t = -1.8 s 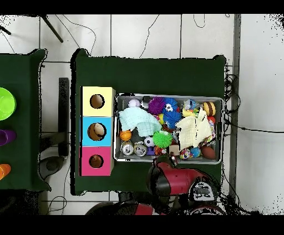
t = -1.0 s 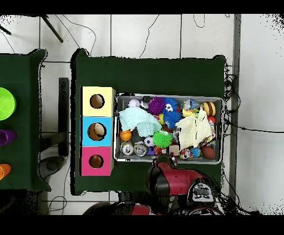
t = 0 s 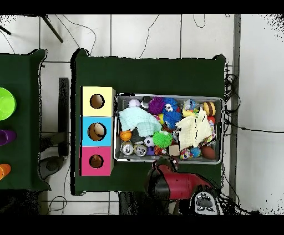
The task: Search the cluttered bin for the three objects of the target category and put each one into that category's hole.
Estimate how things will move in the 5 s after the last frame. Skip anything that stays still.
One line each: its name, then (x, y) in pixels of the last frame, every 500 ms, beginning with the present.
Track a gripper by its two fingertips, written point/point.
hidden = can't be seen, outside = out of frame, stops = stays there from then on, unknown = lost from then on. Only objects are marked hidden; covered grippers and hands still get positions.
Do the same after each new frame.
gripper: (165, 158)/(173, 156) (163, 158)/(171, 157) (159, 158)/(167, 156) (156, 158)/(164, 156) (155, 156)/(163, 155) (153, 155)/(161, 153) (153, 155)/(161, 153) (156, 154)/(156, 154) (156, 154)/(156, 154) (155, 154)/(155, 154) (151, 155)/(151, 155)

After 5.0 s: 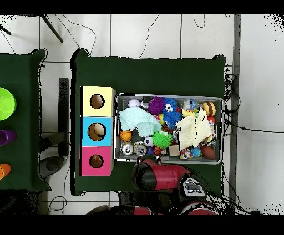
gripper: (151, 155)/(151, 155) (150, 155)/(150, 155) (147, 155)/(147, 155) (144, 155)/(152, 153) (142, 155)/(149, 153) (142, 155)/(150, 153) (142, 154)/(150, 152) (142, 152)/(150, 150) (142, 152)/(150, 150) (145, 151)/(153, 149) (147, 149)/(155, 147)

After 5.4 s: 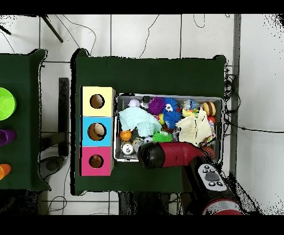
gripper: (148, 148)/(156, 146) (149, 149)/(157, 146) (151, 149)/(159, 147) (153, 149)/(161, 147) (154, 148)/(162, 145) (154, 148)/(162, 145) (155, 148)/(162, 145) (158, 146)/(162, 144) (161, 144)/(161, 144) stops

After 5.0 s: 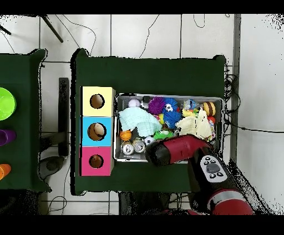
green spiky ball: (163, 139) (163, 137) (163, 135) (163, 134) (163, 133) (162, 133) (162, 133) (162, 133) hidden hidden hidden
gripper: (162, 144)/(162, 144) (162, 143)/(162, 143) (161, 140)/(161, 140) (161, 139)/(161, 139) (159, 137)/(159, 137) (159, 136)/(159, 136) (160, 136)/(160, 136) (161, 135)/(161, 135) (160, 134)/(160, 134) (157, 132)/(157, 132) (154, 133)/(154, 133)

